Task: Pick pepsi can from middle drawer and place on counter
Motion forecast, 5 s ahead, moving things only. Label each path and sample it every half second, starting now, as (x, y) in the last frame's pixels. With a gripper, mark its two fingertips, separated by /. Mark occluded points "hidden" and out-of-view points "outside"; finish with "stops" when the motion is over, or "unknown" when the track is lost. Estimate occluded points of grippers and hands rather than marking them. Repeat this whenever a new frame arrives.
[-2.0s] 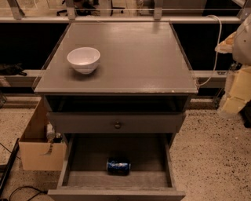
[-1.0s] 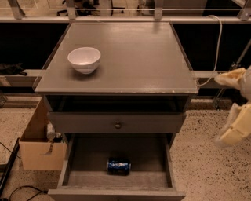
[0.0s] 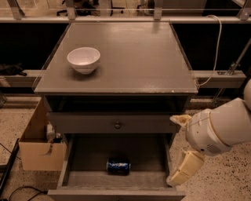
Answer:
robot gripper: (171, 118)/(168, 183) (169, 121)/(166, 186) (165, 126)/(160, 186) (160, 130)/(152, 184) (156, 135)/(143, 182) (156, 137)/(145, 180) (154, 139)/(142, 183) (148, 142)/(136, 182) (144, 147)/(131, 183) (140, 148)/(126, 181) (136, 148)/(120, 179)

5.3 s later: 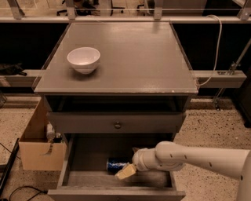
robot gripper: (133, 148)/(116, 177) (133, 148)/(116, 178) (132, 147)/(116, 179) (131, 146)/(116, 179) (131, 146)/(117, 178) (132, 146)/(117, 178) (130, 148)/(117, 176) (127, 152)/(118, 170) (126, 154)/(119, 168) (127, 155)/(120, 169) (128, 156)/(121, 170)

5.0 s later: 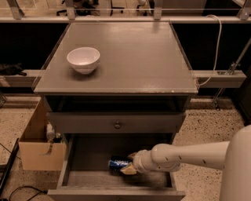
blue pepsi can: (121, 164) (132, 158) (143, 151) (150, 147) (154, 149) (154, 148) (174, 125) (170, 118) (170, 100) (169, 82) (161, 76)
robot gripper: (128, 156)/(121, 170) (139, 150)/(132, 165) (149, 143)/(143, 159) (156, 139)/(150, 156) (160, 140)/(154, 158) (160, 135)/(158, 161) (181, 109)/(179, 141) (176, 101)/(174, 132) (175, 84)/(173, 112) (174, 68)/(171, 92) (166, 62)/(165, 86)

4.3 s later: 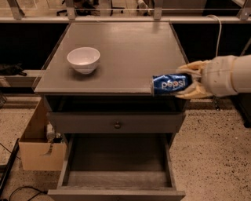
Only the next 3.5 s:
blue pepsi can: (172, 84) (164, 78) (156, 72) (150, 68) (146, 64) stops
robot gripper: (176, 70)/(174, 95) (169, 64)/(167, 88) (161, 58)/(160, 81) (156, 53)/(155, 77) (151, 50)/(149, 72) (151, 52)/(150, 73) (151, 52)/(150, 72) (151, 51)/(149, 71)

